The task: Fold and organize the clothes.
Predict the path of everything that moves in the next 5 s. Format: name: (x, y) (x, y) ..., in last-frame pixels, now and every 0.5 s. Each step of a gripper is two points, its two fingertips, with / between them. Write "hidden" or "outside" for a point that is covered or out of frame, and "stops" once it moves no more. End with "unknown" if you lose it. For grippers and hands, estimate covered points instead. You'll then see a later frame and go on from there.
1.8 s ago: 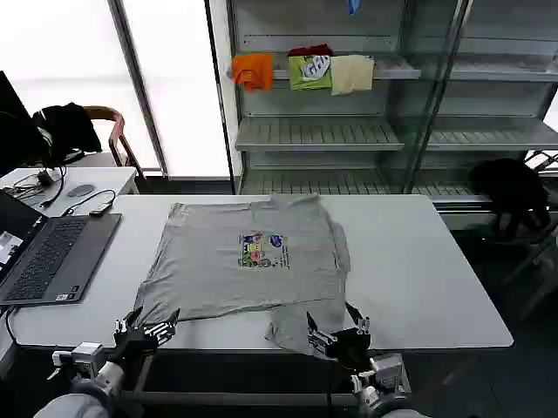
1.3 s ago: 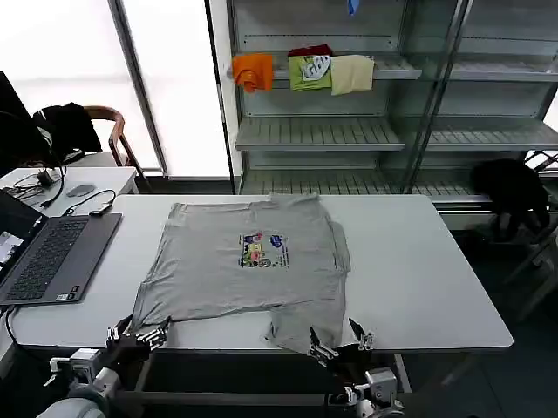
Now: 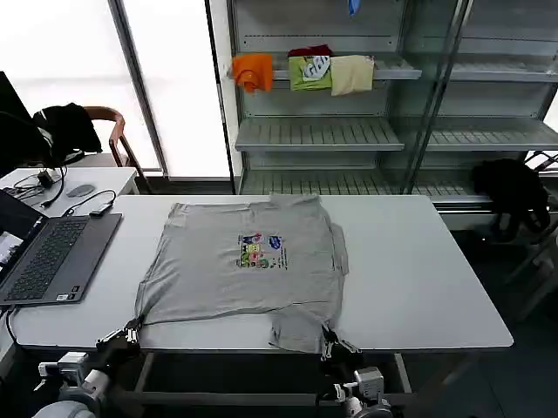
gray printed polo shirt: (252, 266) (252, 256) (250, 245) (249, 240) (249, 239) (249, 239) (249, 239) (249, 239) (250, 240) (250, 247) (250, 259)
robot's left gripper: (141, 318)/(141, 318) (143, 291)/(144, 291) (146, 256)/(147, 255) (152, 250)/(153, 250) (143, 252)/(169, 245) (141, 251)/(167, 246) (142, 265)/(169, 260) (137, 269)/(164, 264) (151, 272)/(151, 272) (153, 280)/(153, 280) (144, 294)/(144, 294)
robot's right gripper: (324, 317)/(324, 317) (329, 279)/(329, 279) (325, 241)/(325, 241) (324, 227)/(324, 227) (314, 225)/(340, 223) (320, 222)/(346, 221) (326, 245)/(350, 244) (333, 260)/(338, 260) (334, 265)/(334, 265) (335, 274)/(335, 274) (340, 288)/(340, 288)

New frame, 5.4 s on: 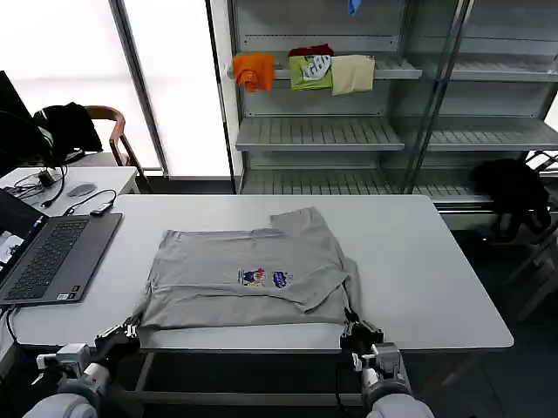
gray printed polo shirt: (253, 276) (252, 282) (248, 284) stops
robot's left gripper: (140, 311)/(140, 311) (138, 322)/(138, 322) (130, 324)/(130, 324) (129, 319)/(130, 319) (108, 305)/(141, 302) (118, 251)/(149, 249) (156, 224)/(181, 223) (154, 229)/(177, 229) (153, 234)/(175, 235) (159, 237)/(171, 238) (167, 241)/(167, 241)
robot's right gripper: (347, 307)/(347, 307) (346, 314)/(346, 314) (330, 323)/(362, 317) (343, 326)/(343, 326) (337, 304)/(371, 299) (326, 242)/(358, 238) (313, 214)/(339, 211) (318, 217)/(342, 215) (314, 216)/(337, 214) (320, 225)/(320, 225) (313, 230)/(313, 230)

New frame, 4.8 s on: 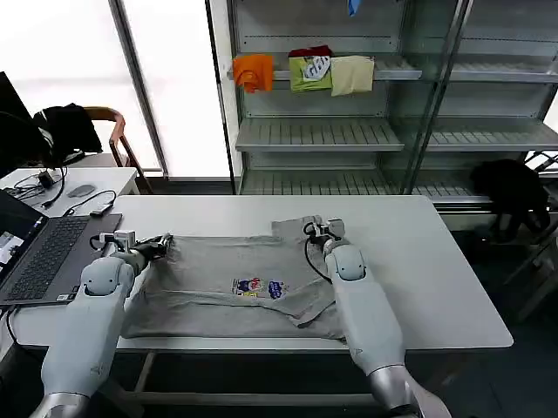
gray printed polo shirt: (246, 285) (242, 285) (239, 285) (238, 286) (236, 297) (236, 301) (237, 303) (238, 304) (238, 304) (236, 303) (230, 302)
robot's left gripper: (167, 240)/(167, 240) (163, 237)/(163, 237) (160, 230)/(160, 230) (158, 242)/(158, 242) (147, 256)/(147, 256) (143, 266)/(143, 266) (137, 272)/(137, 272) (131, 278)/(157, 281) (124, 275)/(152, 277) (122, 292)/(148, 289) (142, 295)/(143, 295)
robot's right gripper: (317, 231)/(317, 231) (305, 223)/(305, 223) (292, 220)/(292, 220) (303, 238)/(303, 238) (311, 259)/(311, 259) (323, 268)/(323, 268) (331, 279)/(331, 279) (328, 292)/(358, 285) (338, 271)/(370, 265) (348, 241)/(381, 241) (352, 238)/(386, 239)

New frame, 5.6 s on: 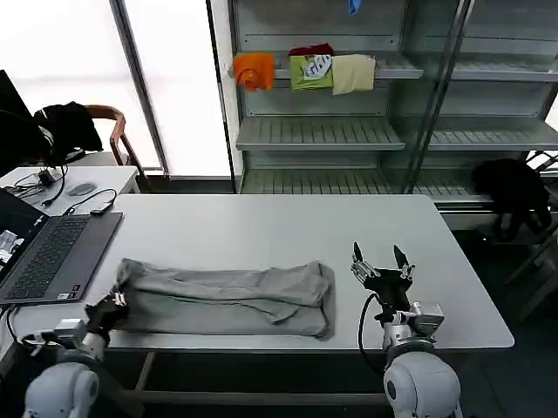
gray printed polo shirt: (222, 300) (169, 286) (206, 292) (209, 293) (210, 295) stops
robot's left gripper: (136, 286)/(136, 286) (70, 237)/(71, 238) (156, 241)/(157, 241) (228, 260)/(229, 261) (242, 279)/(270, 290) (258, 287)/(286, 298) (180, 253)/(209, 255) (146, 276)/(175, 275) (145, 282)/(173, 279) (165, 286)/(165, 286) (174, 285)/(175, 285)
robot's right gripper: (357, 239)/(391, 241) (361, 246)/(394, 249) (368, 253)/(401, 256) (367, 255)/(400, 259) (365, 256)/(398, 259) (362, 255)/(395, 258) stops

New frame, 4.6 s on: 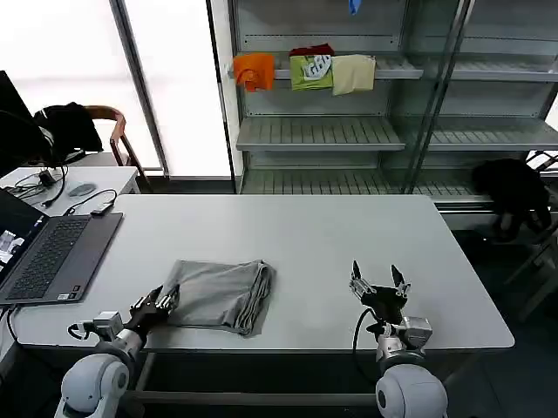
gray printed polo shirt: (214, 295) (208, 294) (168, 283) (99, 255) (139, 259) (187, 268) (224, 272) (246, 275) stops
robot's left gripper: (166, 287)/(167, 287) (174, 283)/(174, 283) (142, 269)/(143, 269) (65, 227)/(66, 228) (91, 213)/(92, 213) (205, 246)/(206, 246) (245, 239)/(259, 246) (263, 220)/(291, 234) (237, 218)/(266, 230) (172, 241)/(202, 247) (154, 252)/(184, 255)
robot's right gripper: (357, 258)/(389, 261) (359, 257)/(392, 260) (358, 255)/(390, 259) (355, 256)/(387, 259) (370, 262)/(401, 266) (387, 270)/(419, 274) (385, 266)/(418, 270) (372, 260)/(405, 263) (323, 256)/(352, 259) (288, 258)/(311, 260) (291, 264)/(291, 264)

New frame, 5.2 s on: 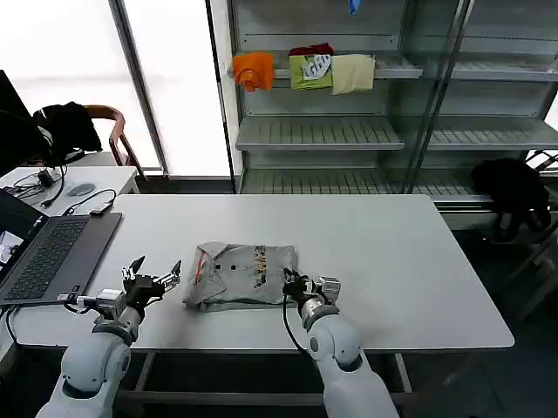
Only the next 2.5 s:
gray printed polo shirt: (242, 278) (268, 281) (293, 285) (303, 286) stops
robot's right gripper: (288, 265)/(288, 265) (301, 266)/(301, 266) (328, 273)/(355, 277) (371, 268)/(401, 270) (415, 261)/(449, 258) (418, 255)/(452, 251)

